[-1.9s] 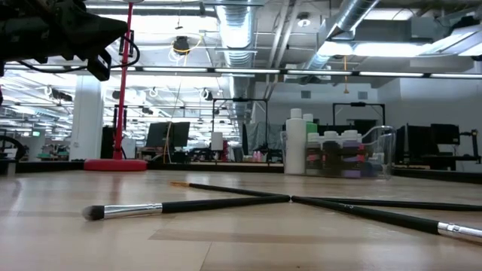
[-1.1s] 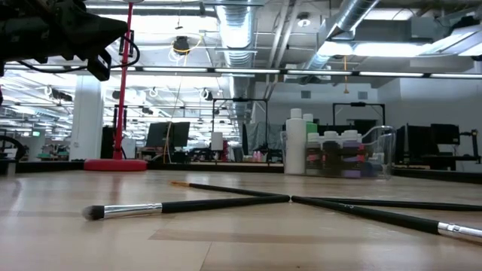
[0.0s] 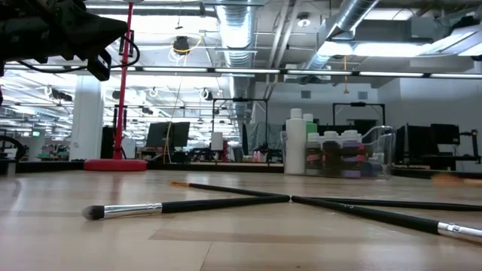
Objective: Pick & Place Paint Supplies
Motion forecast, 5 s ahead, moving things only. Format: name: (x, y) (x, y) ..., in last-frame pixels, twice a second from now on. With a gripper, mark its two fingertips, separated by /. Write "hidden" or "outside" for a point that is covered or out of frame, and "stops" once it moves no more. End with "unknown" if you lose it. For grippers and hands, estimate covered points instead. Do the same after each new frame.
brush with wide orange bristles: (457, 181) (459, 196) (459, 196) (459, 196) (459, 196) (460, 196) (460, 196) (460, 196) hidden hidden hidden
robot's right gripper: outside (431, 47)/(437, 53) (411, 109)/(408, 109) (411, 129)/(400, 134) (445, 142)/(437, 148) outside/(458, 184) (480, 211)/(449, 201) (460, 213)/(445, 206) (426, 190)/(425, 190) (430, 53)/(430, 53) outside

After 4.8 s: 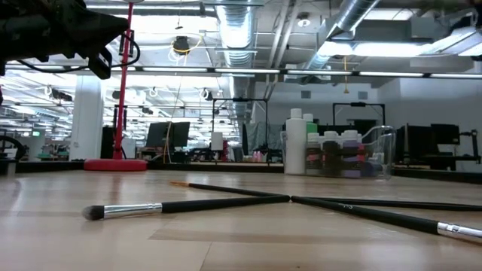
slim black-handled brush: (393, 203) (393, 203) (393, 203) (393, 203) (393, 203) (393, 203) (393, 203) (393, 203) (393, 203) (395, 202) (405, 198)
robot's right gripper: outside outside outside outside outside outside (439, 52)/(429, 59) outside outside outside outside

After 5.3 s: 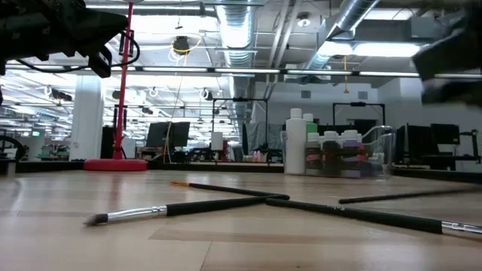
slim black-handled brush: (410, 195) (429, 103) hidden hidden hidden hidden hidden hidden hidden hidden hidden

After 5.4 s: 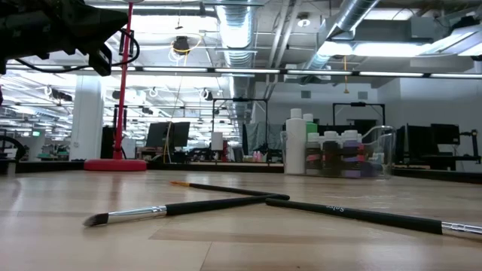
small black brush with gold ferrule: (230, 190) (230, 190) (230, 190) (230, 190) (230, 190) (230, 190) (230, 190) (230, 190) (235, 187) (243, 180) hidden
robot's right gripper: outside outside outside outside (172, 73)/(176, 83) (185, 165)/(190, 165) (175, 160)/(184, 160) (165, 175)/(182, 173) (174, 186)/(185, 184) (183, 192)/(183, 192) (195, 110)/(195, 110)

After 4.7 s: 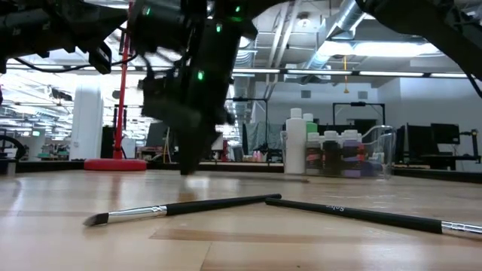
robot's right gripper: (185, 177)/(185, 177) (228, 33)/(228, 33) outside outside outside outside outside outside outside outside (398, 31)/(396, 54)

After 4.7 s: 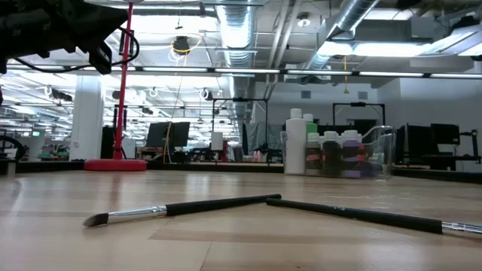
thick black brush with white lettering: (377, 217) (377, 217) (377, 217) (377, 217) (377, 217) (377, 217) (377, 217) (374, 211) (404, 144) (443, 61) hidden
robot's right gripper: outside/(406, 2) (428, 79)/(422, 100) (477, 116)/(454, 140) outside outside/(471, 148) outside outside outside outside outside outside

